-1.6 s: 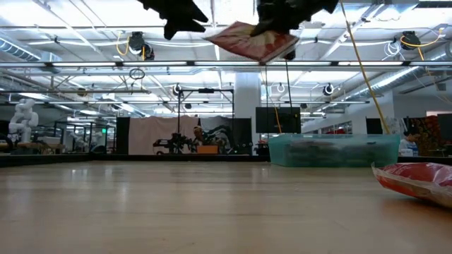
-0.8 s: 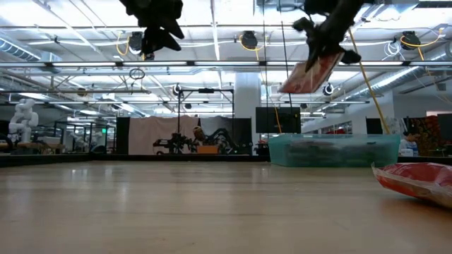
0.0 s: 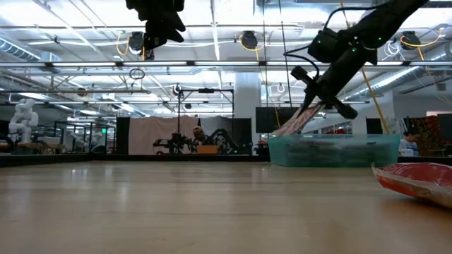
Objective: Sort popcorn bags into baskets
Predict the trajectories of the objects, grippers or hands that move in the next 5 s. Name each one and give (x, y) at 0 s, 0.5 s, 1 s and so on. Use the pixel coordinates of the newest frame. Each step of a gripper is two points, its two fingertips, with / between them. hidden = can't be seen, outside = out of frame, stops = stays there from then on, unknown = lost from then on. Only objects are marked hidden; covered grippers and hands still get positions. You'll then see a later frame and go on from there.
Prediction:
red popcorn bag: (299, 121) (302, 124) (305, 128) (306, 130) (307, 135) (308, 138) stops
robot's left gripper: (182, 42)/(183, 32) (183, 42)/(184, 33) (188, 43)/(189, 34) (188, 45)/(190, 37) (189, 47)/(192, 39) (189, 51)/(191, 43) (190, 57)/(192, 50) (190, 58)/(192, 51) (186, 62)/(187, 55) (180, 60)/(182, 53) (180, 50)/(181, 41)
robot's right gripper: (297, 118)/(298, 119) (299, 122)/(300, 123) (296, 121)/(304, 128) (301, 125)/(307, 131) (299, 116)/(309, 126) (302, 101)/(312, 109) (302, 130)/(302, 131) (305, 82)/(305, 82) (352, 20)/(352, 21) (379, 22)/(370, 56) (416, 72)/(379, 111)

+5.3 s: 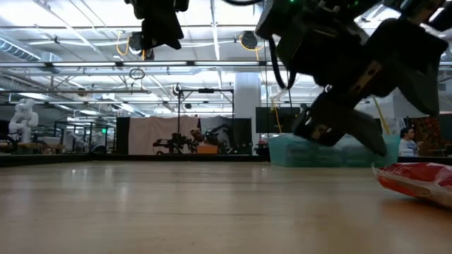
red popcorn bag: (427, 183) (437, 185) (446, 186) (420, 156) (366, 138) (340, 132) (320, 128) (294, 104) (266, 76) (244, 53) (248, 52)
robot's left gripper: (179, 49)/(181, 39) (179, 50)/(182, 41) (179, 53)/(183, 44) (190, 46)/(196, 37) (221, 78)/(242, 54) (280, 112)/(302, 90) (284, 96)/(285, 95) (240, 65)/(240, 65) (218, 32)/(218, 32) stops
robot's right gripper: (420, 108)/(377, 146) (435, 154)/(381, 186) outside/(440, 191) (372, 121)/(372, 121) (306, 90)/(306, 90) (297, 85)/(297, 85) (297, 84)/(297, 84) (284, 48)/(286, 60) (271, 12)/(274, 33) (265, 12)/(269, 33) (260, 22)/(263, 43)

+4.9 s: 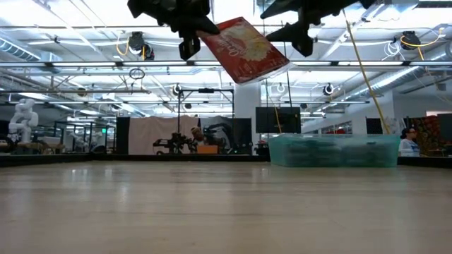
red popcorn bag: (244, 51) (260, 55) (276, 59) (290, 60) (302, 58) (329, 75) (346, 94) (349, 106) (351, 114) (353, 118) (350, 134)
robot's left gripper: (218, 33)/(218, 33) (221, 30)/(221, 30) (232, 30)/(234, 21) (225, 48)/(232, 34) (223, 51)/(229, 40) (222, 52)/(228, 42) (222, 52)/(228, 42) (223, 51)/(228, 41) (221, 54)/(226, 44) (219, 56)/(224, 47) (217, 59)/(222, 50)
robot's right gripper: (262, 19)/(265, 39) (257, 33)/(258, 46) (267, 49)/(267, 50) (297, 49)/(298, 50) (304, 48)/(305, 49) (326, 66)/(326, 66) (355, 98)/(355, 99) (351, 106)/(351, 107) (351, 107)/(351, 108) (352, 110)/(355, 112) (356, 114)/(360, 115)

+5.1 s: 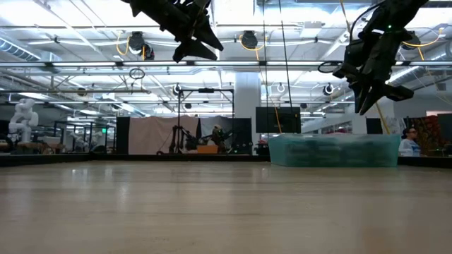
robot's left gripper: (217, 59)/(222, 50) (217, 59)/(222, 51) (216, 60)/(221, 51) (217, 58)/(222, 49) (218, 56)/(222, 47) (216, 59)/(220, 49) (215, 61)/(219, 52) (205, 58)/(205, 57) (208, 75)/(208, 75) (187, 100)/(187, 100) (176, 102)/(176, 102)
robot's right gripper: (356, 113)/(359, 115) (328, 118)/(330, 119) (344, 133)/(345, 134) (344, 133)/(345, 133) (346, 142)/(347, 142) (351, 141)/(351, 141) (325, 105)/(325, 105) (310, 52)/(310, 52) (306, 51)/(306, 51) (316, 76)/(316, 76) (331, 79)/(331, 79)

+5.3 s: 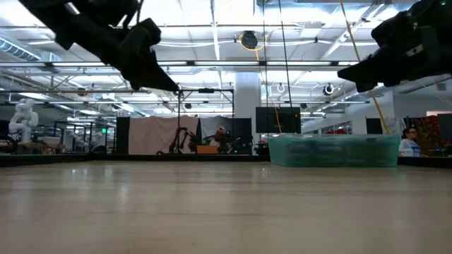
robot's left gripper: (178, 90)/(178, 90) (168, 81)/(168, 80) (165, 69)/(165, 69) (163, 69)/(163, 69) (147, 75)/(147, 75) (130, 83)/(130, 83) (121, 74)/(121, 74) (113, 64)/(113, 64) (108, 61)/(107, 60) stops
robot's right gripper: (338, 74)/(338, 74) (346, 73)/(346, 73) (343, 77)/(343, 77) (348, 68)/(348, 68) (350, 71)/(350, 71) (349, 59)/(349, 59) stops

